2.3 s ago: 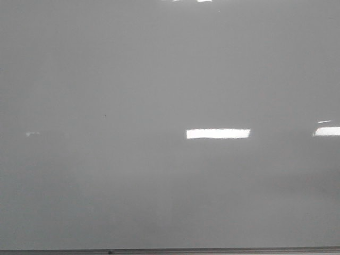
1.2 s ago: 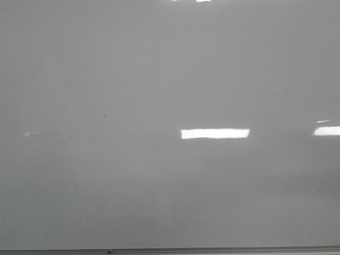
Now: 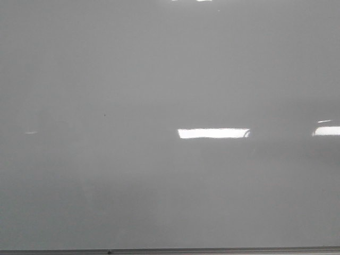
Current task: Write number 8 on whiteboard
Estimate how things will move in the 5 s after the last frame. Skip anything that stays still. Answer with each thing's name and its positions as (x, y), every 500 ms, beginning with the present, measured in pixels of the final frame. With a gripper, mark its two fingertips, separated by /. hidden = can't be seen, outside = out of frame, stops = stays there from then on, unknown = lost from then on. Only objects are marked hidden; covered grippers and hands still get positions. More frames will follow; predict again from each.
black whiteboard marker with taped red piece: hidden hidden hidden hidden hidden hidden hidden hidden (34, 44) (42, 50) (56, 60)
robot's left gripper: outside outside outside outside outside outside outside outside (5, 65)/(10, 68) (59, 81)/(60, 90) (60, 84)/(60, 93)

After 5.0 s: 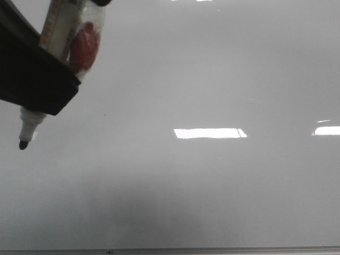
black whiteboard marker with taped red piece: (56, 60) (57, 62) (59, 64) (131, 49) (163, 45) (140, 56) (133, 72) (139, 96) (133, 123) (126, 128) (130, 111)
robot's left gripper: (60, 84)/(60, 93) (64, 76)/(65, 84) (65, 78)/(66, 85) (48, 57)/(56, 82) outside outside stops
robot's right gripper: outside outside/(56, 1) outside/(57, 4) (117, 11)/(125, 17) (181, 6)/(190, 14) (157, 41)/(165, 47) (142, 61)/(150, 66) (159, 77)/(167, 81) (166, 112)/(174, 115) (137, 106)/(146, 110) (140, 102)/(149, 106)

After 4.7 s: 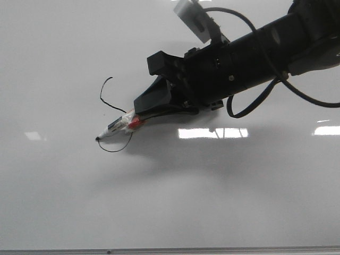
black whiteboard marker with taped red piece: (122, 123) (136, 101) (136, 62) (91, 40) (62, 41) hidden hidden (2, 31) hidden hidden hidden
robot's right gripper: (137, 106)/(146, 110) (153, 85)/(161, 89) (158, 50)/(165, 55) outside outside outside outside outside outside outside outside

